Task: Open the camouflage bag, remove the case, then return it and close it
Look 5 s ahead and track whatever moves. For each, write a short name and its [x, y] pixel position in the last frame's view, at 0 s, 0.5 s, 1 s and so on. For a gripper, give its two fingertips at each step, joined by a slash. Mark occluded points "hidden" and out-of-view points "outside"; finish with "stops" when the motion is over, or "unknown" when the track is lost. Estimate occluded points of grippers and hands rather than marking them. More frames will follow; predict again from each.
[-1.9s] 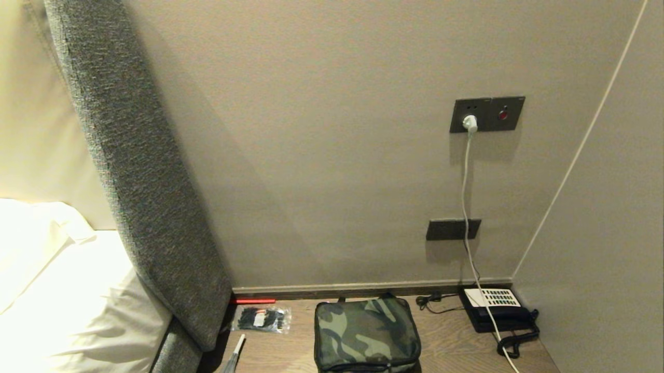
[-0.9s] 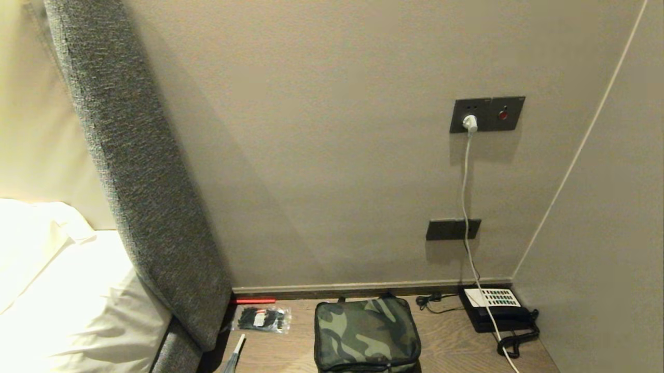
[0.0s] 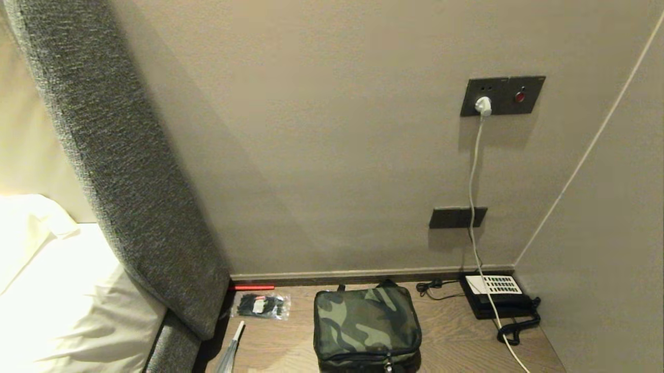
camouflage bag: [367, 329] [367, 318] [368, 305] [368, 292] [370, 279] [372, 268] [373, 258] [375, 250] [375, 240] [372, 216] [372, 213]

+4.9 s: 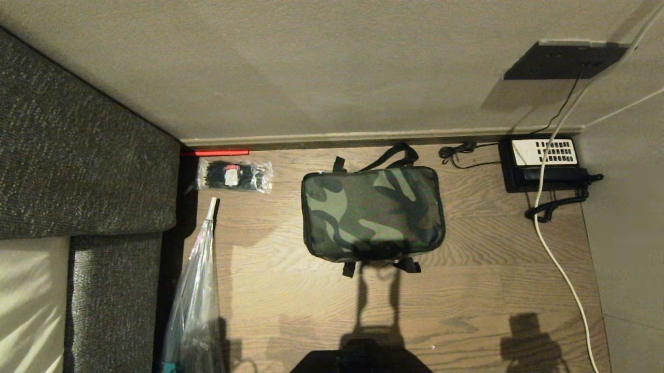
robot's right gripper: outside outside outside [514, 256]/[515, 256] [417, 239]/[421, 238] [397, 257]/[419, 252] [390, 261]/[421, 257] [377, 253]/[410, 250] [368, 252]/[402, 250] [377, 252]/[395, 250] [389, 255]/[390, 255]

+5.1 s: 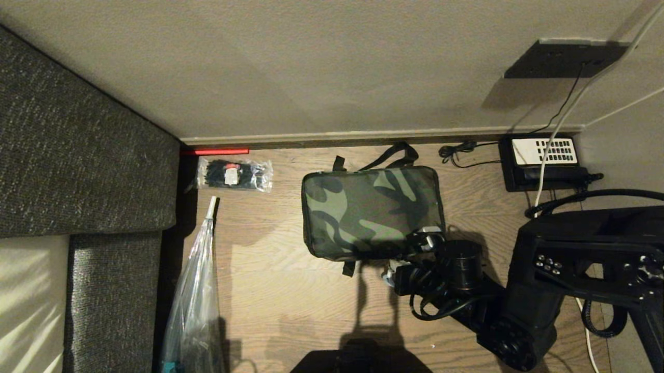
robot's right gripper: [390, 257]/[391, 256] [400, 257]/[401, 257] [408, 257]/[409, 257] [425, 250]/[426, 249] [438, 246]/[439, 246] [447, 240]/[448, 240] [449, 242]/[450, 242] [450, 247]/[451, 247] [448, 247]/[449, 246] [442, 243]/[451, 241] [436, 245]/[463, 239]

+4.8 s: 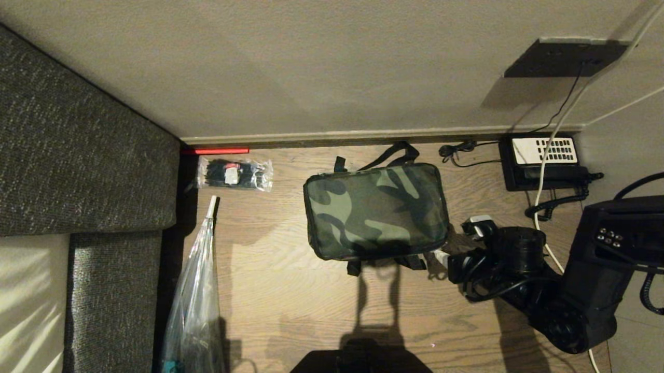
robot's right gripper: [436, 246]/[457, 241] [446, 234]/[478, 228] [458, 216]/[495, 210] [454, 209]/[493, 201] [430, 213]/[466, 208] [421, 220]/[458, 214] [431, 227]/[468, 217] [441, 233]/[477, 221] [441, 241]/[474, 226] [432, 245]/[463, 224] [429, 248]/[458, 223]

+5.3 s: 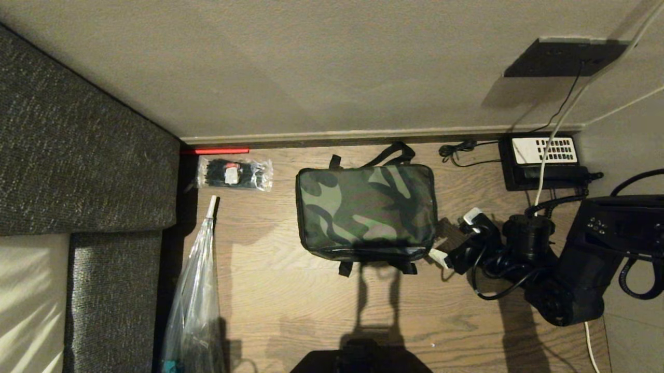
robot's right gripper: [426, 244]/[454, 220] [427, 243]/[445, 226] [436, 235]/[436, 234] [437, 236]/[437, 235] [429, 240]/[441, 228] [422, 241]/[443, 221] [424, 235]/[437, 223] [430, 230]/[431, 230] [437, 231]/[437, 231] [440, 225]/[441, 225] [448, 213]/[449, 213]

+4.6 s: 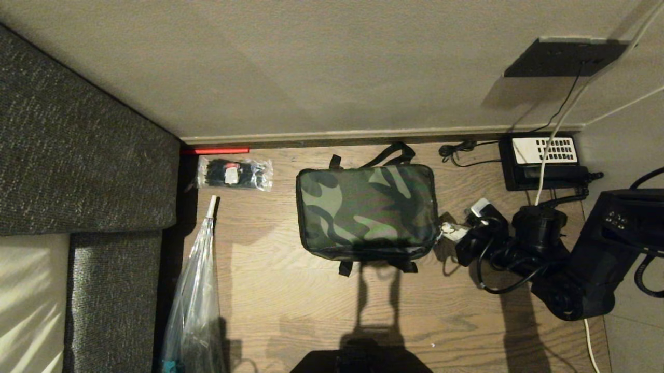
robot's right gripper: [442, 223]/[443, 222] [448, 212]/[449, 212] [447, 203]/[448, 203] [445, 194]/[446, 193] [444, 181]/[445, 180] [442, 168]/[443, 168] [441, 157]/[442, 156] [444, 149]/[445, 149] [437, 158]/[449, 155] [439, 178]/[464, 172] [434, 193]/[459, 194]

